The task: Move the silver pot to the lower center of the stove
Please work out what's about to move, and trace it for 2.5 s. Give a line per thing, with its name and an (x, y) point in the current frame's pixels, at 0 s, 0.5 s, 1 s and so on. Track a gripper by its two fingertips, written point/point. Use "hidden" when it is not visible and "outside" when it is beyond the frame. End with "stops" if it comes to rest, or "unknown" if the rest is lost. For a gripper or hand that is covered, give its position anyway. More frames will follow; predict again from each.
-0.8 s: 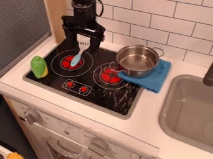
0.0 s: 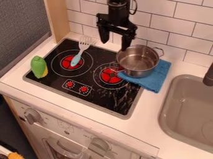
silver pot: (137, 62) (138, 62) (138, 63) (120, 57) (97, 71) (86, 80)
black gripper: (104, 43)/(123, 50) (112, 56)/(128, 62) (116, 60)/(120, 61) (98, 51)/(102, 53) (75, 66)/(79, 68) (59, 77)/(68, 81)

